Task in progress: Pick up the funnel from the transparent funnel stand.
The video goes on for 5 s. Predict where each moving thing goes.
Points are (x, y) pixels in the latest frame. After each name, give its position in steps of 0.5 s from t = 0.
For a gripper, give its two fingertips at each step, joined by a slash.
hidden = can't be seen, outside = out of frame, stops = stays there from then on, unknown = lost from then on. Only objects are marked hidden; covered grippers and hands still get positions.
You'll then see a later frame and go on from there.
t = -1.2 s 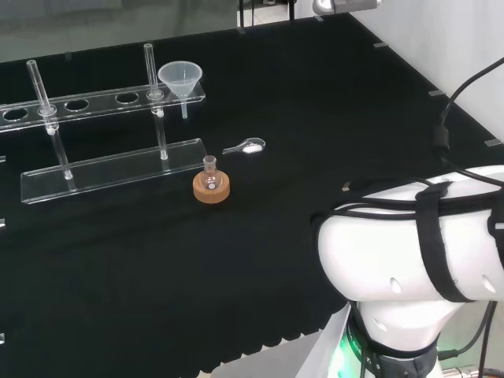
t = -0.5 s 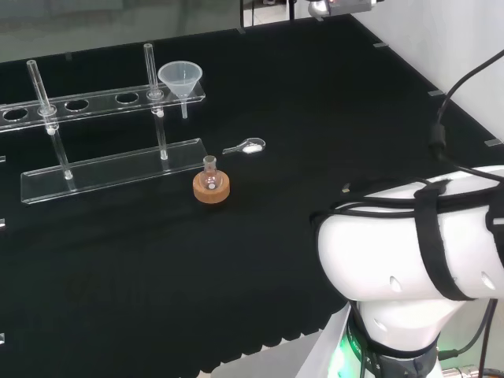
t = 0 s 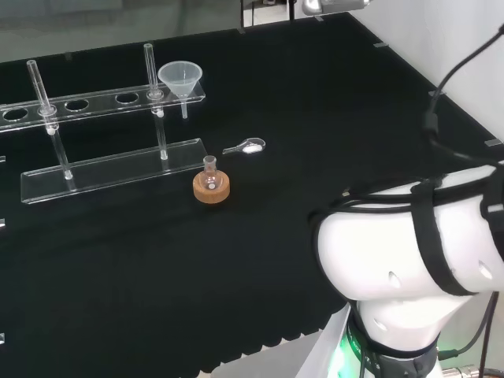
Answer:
robot gripper: outside outside outside (190, 24)/(201, 2) (171, 46)/(182, 12) (164, 67)/(172, 27) (166, 81)/(170, 40) (168, 90)/(168, 48) (169, 96)/(166, 54) (174, 101)/(169, 63) (180, 102)/(176, 75)

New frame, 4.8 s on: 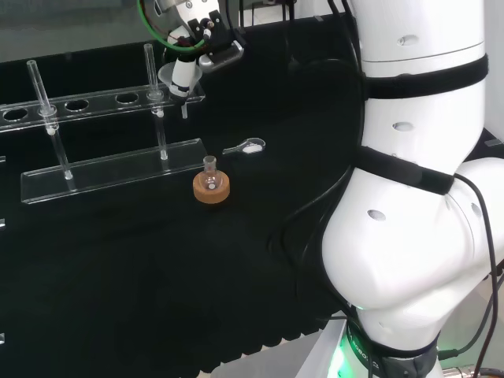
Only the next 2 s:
translucent plastic funnel: (180, 81) (180, 81) (181, 80) (182, 74) (181, 67)
robot gripper: (178, 102)/(173, 69) (182, 101)/(178, 79) (184, 98)/(181, 80) (187, 93)/(183, 75) (188, 87)/(184, 68)

